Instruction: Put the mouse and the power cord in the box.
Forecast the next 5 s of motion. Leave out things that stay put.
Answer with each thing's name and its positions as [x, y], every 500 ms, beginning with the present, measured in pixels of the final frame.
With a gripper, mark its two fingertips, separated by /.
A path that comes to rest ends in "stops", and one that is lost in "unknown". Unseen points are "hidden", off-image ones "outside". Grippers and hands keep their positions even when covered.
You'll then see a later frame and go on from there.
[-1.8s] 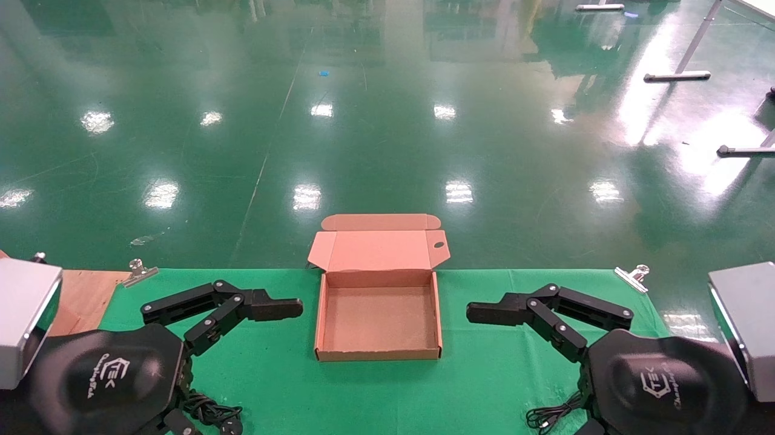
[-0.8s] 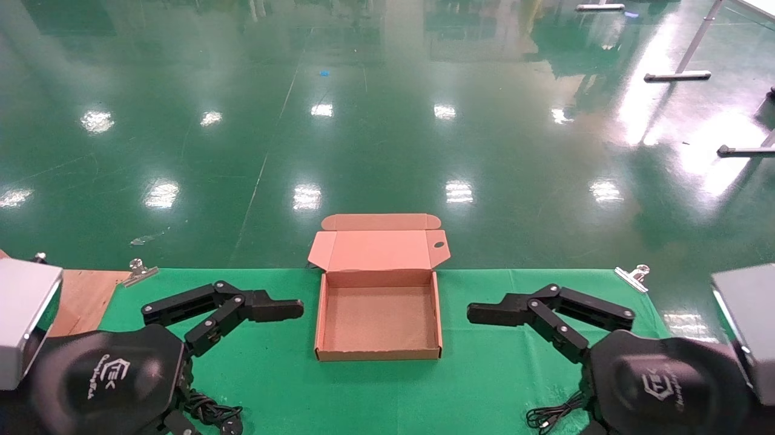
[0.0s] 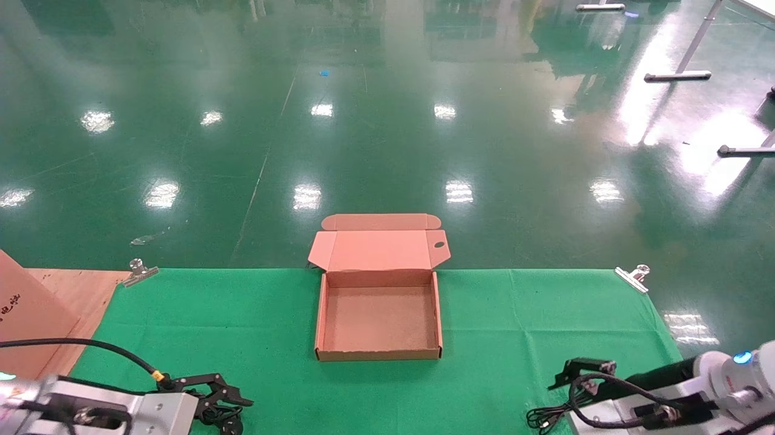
black bundled power cord: [203, 410] [203, 410] [203, 410] [203, 410] [203, 410] [199, 415] [190, 421] [179, 395] [214, 312] [279, 248] [336, 233]
black wired mouse: hidden [655, 414] [655, 414] [655, 414] [655, 414] [655, 414] [653, 414] [632, 396] [527, 305] [438, 259] [452, 254]
robot's left gripper: outside/[251, 401] outside/[222, 385] outside/[216, 392] outside/[210, 391] outside/[205, 399] outside/[201, 417] [189, 433]/[194, 423] [181, 400]/[184, 393] [218, 320]/[220, 313] [293, 248]/[294, 242] [339, 242]/[340, 237]
robot's right gripper: outside/[546, 407] outside/[559, 396] outside/[549, 389] outside/[548, 393] outside/[552, 396] [569, 431]/[558, 410] [563, 422]/[559, 415] [559, 385]/[556, 380] [525, 299]/[523, 294] [436, 234]/[434, 230] [443, 231]/[442, 227]

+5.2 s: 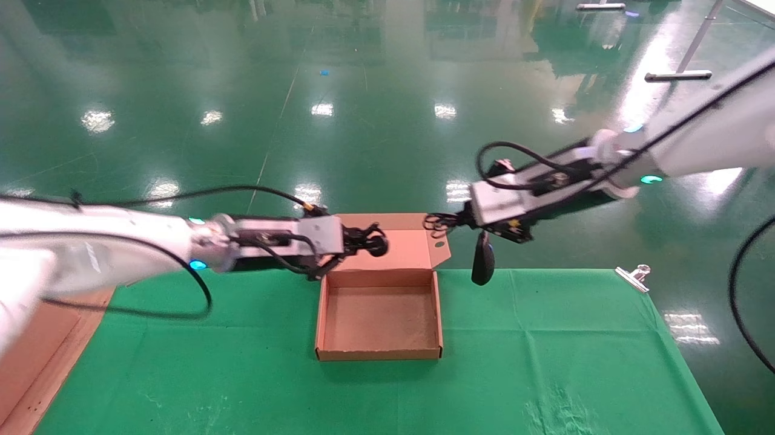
black bundled power cord: [355, 239] [379, 290] [371, 308] [374, 314] stops
black wired mouse: [483, 260] [517, 272] [496, 277] [495, 286] [442, 277] [393, 275] [369, 299] [344, 323] [362, 331] stops
robot's left gripper: [366, 252]/[366, 247] [382, 296]/[383, 292] [373, 312]/[374, 308] [373, 312]/[374, 304] [347, 296]/[348, 274] [262, 291]/[258, 246] [175, 301]/[163, 252] [165, 306]/[151, 258] [164, 305]/[150, 258] [173, 302]/[157, 254] [211, 288]/[192, 237]
robot's right gripper: [466, 234]/[465, 230] [499, 245]/[497, 240] [497, 255]/[496, 250] [495, 261]/[493, 257] [454, 254]/[453, 250] [378, 260]/[377, 255] [335, 282]/[333, 278] [378, 316]/[377, 312] [393, 321]/[391, 316] [389, 338]/[386, 320] [374, 380]/[378, 338]

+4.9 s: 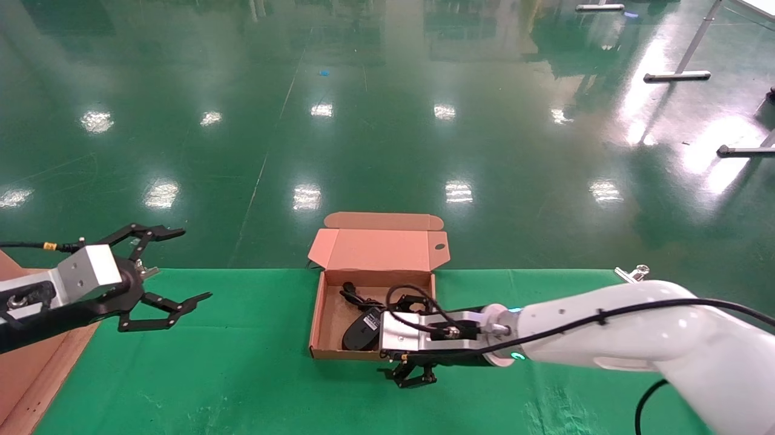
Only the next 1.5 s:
robot's left gripper: [203, 290]/[184, 240] [239, 287]/[219, 231] [267, 314]/[252, 245] [285, 402]/[283, 302]
robot's right gripper: [377, 373]/[378, 336] [371, 390]/[383, 335] [395, 393]/[411, 324] outside/[464, 336]

